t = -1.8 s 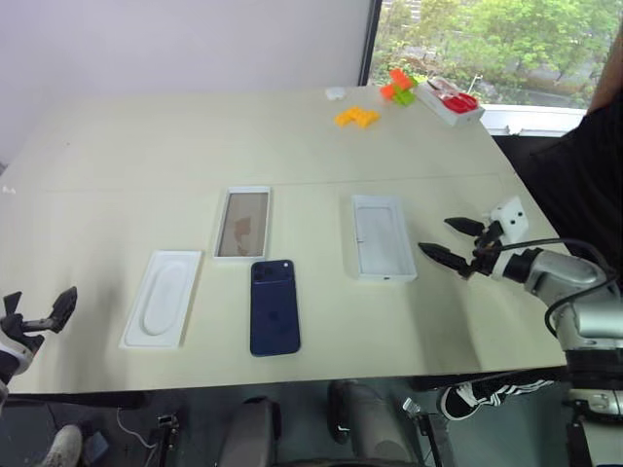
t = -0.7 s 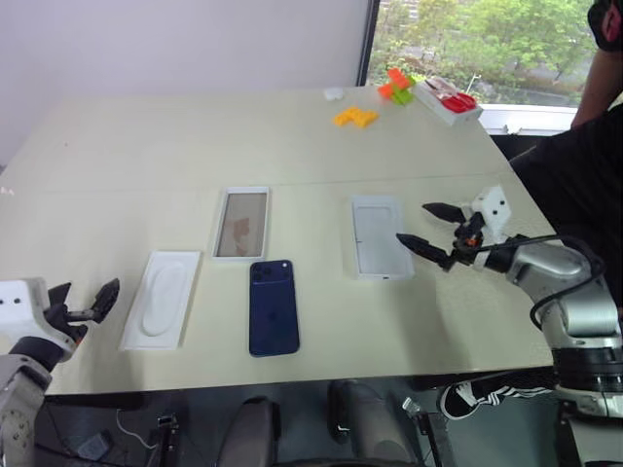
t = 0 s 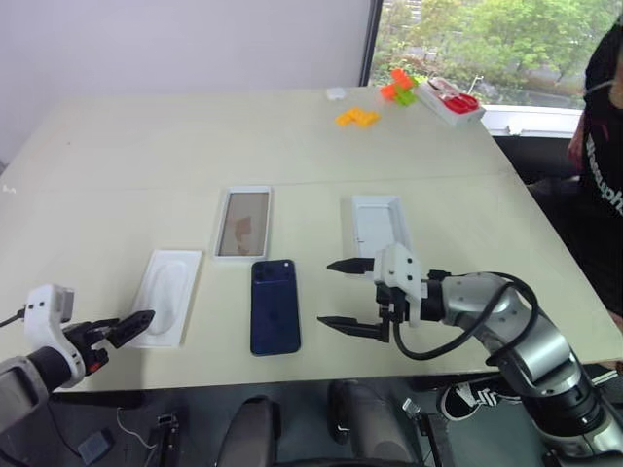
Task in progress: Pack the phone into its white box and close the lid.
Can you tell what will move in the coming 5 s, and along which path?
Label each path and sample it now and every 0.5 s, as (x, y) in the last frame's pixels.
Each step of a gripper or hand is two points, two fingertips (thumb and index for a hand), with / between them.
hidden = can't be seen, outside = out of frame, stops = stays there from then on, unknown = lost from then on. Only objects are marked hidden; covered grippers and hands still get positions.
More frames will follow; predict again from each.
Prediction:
white moulded insert tray: (163, 298) (174, 269) (186, 241) (216, 208) (243, 214) (247, 214) (244, 211) (240, 208) (241, 211) (242, 217) (239, 223)
left gripper: (142, 320)/(155, 311) (152, 292)/(162, 284) (162, 265)/(169, 256) (192, 232)/(196, 225) (223, 229)/(226, 223) (228, 225)/(232, 219) (225, 221)/(228, 215) (220, 219)/(223, 213) (221, 223)/(224, 217) (215, 227)/(220, 220) (202, 229)/(208, 220)
right gripper: (326, 267)/(316, 319) (322, 266)/(313, 318) (317, 264)/(309, 317) (315, 262)/(307, 314) (313, 263)/(304, 314) (317, 253)/(303, 301) (321, 246)/(303, 290) stops
human hand on the right: (576, 161)/(569, 157) (591, 200)/(584, 201) (606, 239)/(599, 246) (617, 270)/(609, 282) (616, 272)/(608, 287) (616, 272)/(608, 287) (615, 271)/(608, 283) stops

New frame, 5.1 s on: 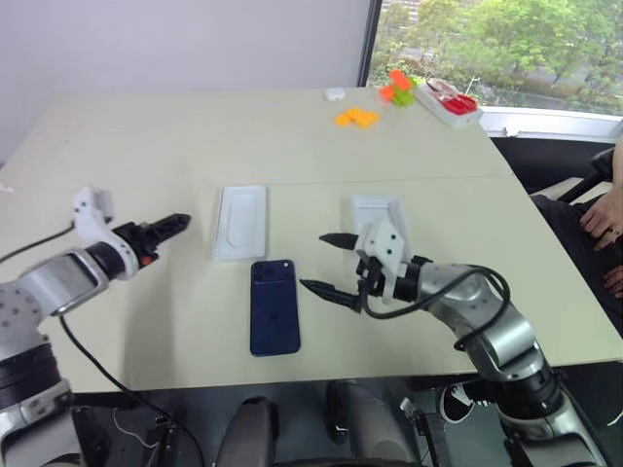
left gripper: (185, 226)/(191, 217) (168, 234)/(184, 231) (151, 242)/(178, 245) (143, 240)/(177, 248) (188, 234)/(196, 268) (174, 234)/(198, 254) (161, 257)/(197, 259) (184, 283)/(213, 281) (219, 298)/(241, 292) (255, 313)/(270, 303) (271, 308)/(280, 298)
right gripper: (318, 237)/(299, 280) (287, 236)/(279, 267) (256, 235)/(260, 254) (237, 219)/(252, 231) (275, 232)/(287, 241) (295, 237)/(294, 251) (299, 249)/(295, 261) (300, 266)/(299, 271) (297, 280)/(296, 285) (295, 295)/(293, 299) (289, 298)/(287, 302)
human hand on the left: (580, 220)/(585, 230) (577, 217)/(582, 226) (575, 214)/(579, 223) (577, 214)/(582, 224) (573, 211)/(578, 221) (570, 210)/(576, 220) (570, 210)/(575, 219) (571, 212)/(576, 222) (576, 220)/(582, 231) (581, 229)/(587, 239) (583, 236)/(589, 245)

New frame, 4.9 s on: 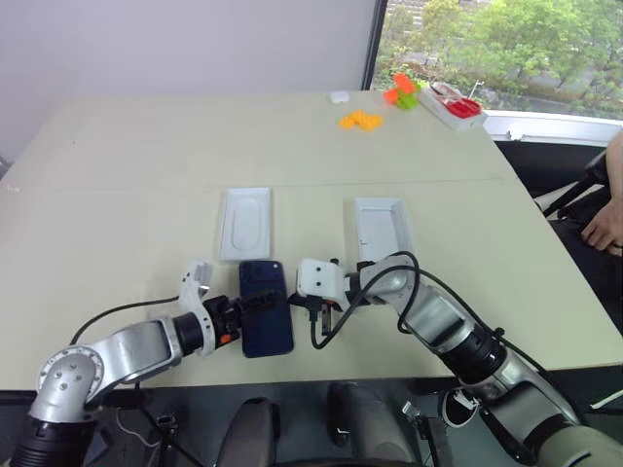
white moulded insert tray: (243, 224) (243, 224) (241, 223) (237, 223) (237, 223) (250, 222) (295, 255) (318, 282) stops
white phone box base: (243, 225) (243, 225) (241, 225) (237, 225) (237, 225) (250, 224) (295, 256) (319, 284) stops
dark blue phone: (266, 308) (265, 311) (255, 312) (214, 311) (172, 311) (172, 306) (186, 293) (212, 285) (257, 270) (300, 265) (314, 273)
left gripper: (272, 306)/(281, 296) (270, 316)/(276, 308) (259, 323)/(262, 316) (216, 324)/(219, 316) (179, 323)/(182, 316) (183, 316)/(186, 309) (197, 304)/(200, 297) (221, 297)/(224, 291) (262, 284)/(265, 277) (302, 279)/(304, 273) (319, 284)/(323, 278)
right gripper: (289, 298)/(287, 302) (287, 298)/(285, 302) (291, 284)/(288, 288) (282, 252)/(279, 265) (255, 243)/(253, 264) (267, 256)/(264, 265) (316, 294)/(315, 300) (339, 322)/(340, 333) (352, 296)/(353, 321) (370, 276)/(369, 308) (374, 276)/(373, 307)
human hand on the left: (582, 234)/(588, 244) (588, 241)/(595, 250) (592, 246)/(600, 255) (591, 246)/(598, 255) (581, 234)/(588, 243) (576, 219)/(580, 228) (575, 215)/(579, 225) (578, 218)/(582, 228) stops
human hand on the right: outside outside outside outside (621, 287)/(613, 291) (615, 282)/(604, 287) (610, 280)/(599, 285) (613, 285)/(601, 289) stops

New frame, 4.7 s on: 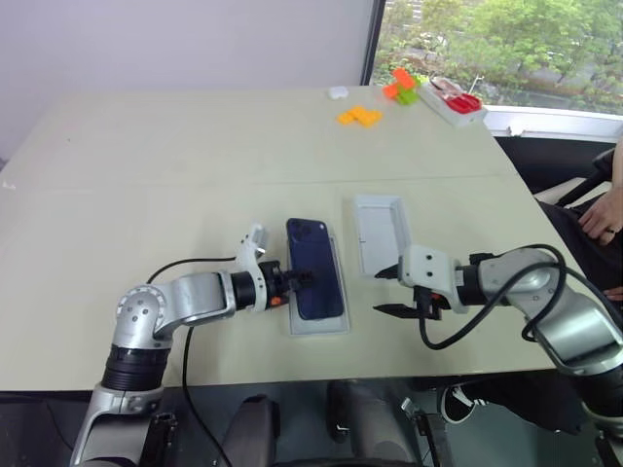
dark blue phone: (314, 269) (314, 277) (313, 285) stops
left gripper: (314, 282)/(317, 276) (321, 286)/(327, 280) (328, 290)/(336, 283) (264, 270)/(286, 264) (200, 243)/(232, 241) (202, 256)/(236, 270) (221, 275)/(250, 300) (240, 295)/(265, 330) (241, 297)/(263, 337) (243, 298)/(263, 339) (230, 285)/(252, 324)
right gripper: (374, 276)/(373, 307) (374, 276)/(372, 307) (374, 276)/(372, 307) (366, 270)/(364, 292) (355, 261)/(353, 273) (347, 265)/(346, 269) (343, 274)/(341, 279) (339, 284)/(337, 288) (340, 278)/(338, 282) (341, 271)/(339, 275) (368, 244)/(365, 260)

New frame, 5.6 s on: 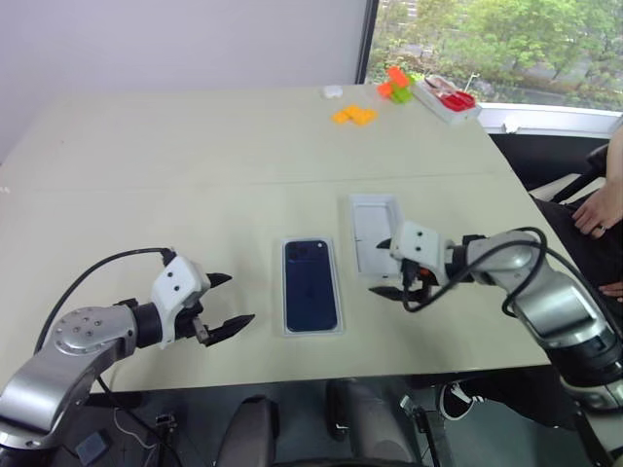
white phone box lid: (383, 237) (383, 237) (376, 236) (329, 207) (271, 169) (265, 263) (264, 262) (265, 252) (269, 240) (289, 244) (309, 263)
left gripper: (232, 277)/(255, 315) (235, 277)/(258, 314) (244, 277)/(266, 316) (218, 266)/(244, 302) (186, 252)/(216, 282) (185, 248)/(214, 277) (200, 240)/(228, 271) (240, 238)/(266, 271) (242, 236)/(268, 272) (248, 238)/(272, 274) (259, 243)/(280, 281)
right gripper: (376, 246)/(368, 289) (370, 239)/(341, 239) (359, 238)/(332, 239) (314, 213)/(302, 210) (265, 182)/(259, 175) (255, 257)/(247, 249) (262, 263)/(247, 244) (278, 246)/(268, 230) (293, 258)/(283, 265) (293, 263)/(277, 284) (300, 274)/(288, 287)
human hand on the left: (572, 216)/(575, 226) (573, 216)/(576, 227) (565, 211)/(567, 221) (564, 210)/(566, 221) (563, 209)/(566, 219) (562, 209)/(564, 218) (564, 210)/(567, 220) (566, 210)/(568, 220) stops
human hand on the right: (610, 284)/(598, 288) (611, 284)/(600, 289) (613, 269)/(592, 282) (613, 269)/(592, 282) (612, 268)/(590, 281) (611, 265)/(588, 279) (612, 268)/(591, 281) (614, 269)/(592, 282) (617, 271)/(596, 284) stops

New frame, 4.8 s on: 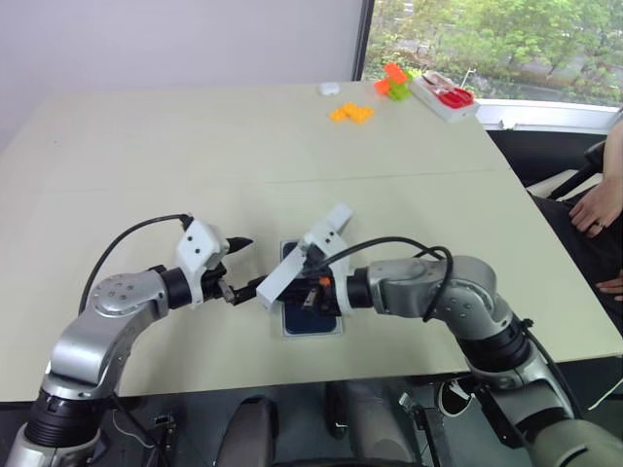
white phone box lid: (305, 258) (314, 270) (324, 270) (279, 271) (259, 279) (252, 277) (251, 274) (251, 270) (281, 257) (352, 229) (395, 251)
left gripper: (253, 240)/(275, 276) (267, 248)/(287, 287) (279, 254)/(300, 295) (254, 256)/(278, 294) (225, 259)/(247, 297) (211, 254)/(234, 291) (211, 252)/(235, 285) (216, 254)/(241, 284) (220, 253)/(245, 282) (223, 251)/(248, 280) (228, 252)/(254, 280)
right gripper: (289, 274)/(274, 289) (317, 273)/(309, 283) (324, 258)/(320, 266) (276, 264)/(271, 270) (255, 273)/(249, 277) (259, 273)/(252, 276) (276, 252)/(270, 256) (279, 265)/(272, 288) (296, 280)/(288, 310) (360, 268)/(352, 284) (399, 291)/(402, 311)
human hand on the left: (569, 213)/(571, 223) (568, 212)/(570, 222) (566, 211)/(567, 222) (566, 211)/(567, 222) (566, 211)/(567, 222) (563, 209)/(565, 219) (561, 208)/(564, 218) (558, 207)/(561, 217) (558, 207)/(560, 217) outside (566, 211)/(567, 221)
human hand on the right: (618, 272)/(597, 285) (617, 271)/(596, 284) (615, 270)/(594, 283) (615, 270)/(593, 283) (615, 270)/(593, 284) (612, 268)/(591, 281) (610, 266)/(589, 279) (609, 264)/(587, 277) (608, 264)/(586, 277) outside outside

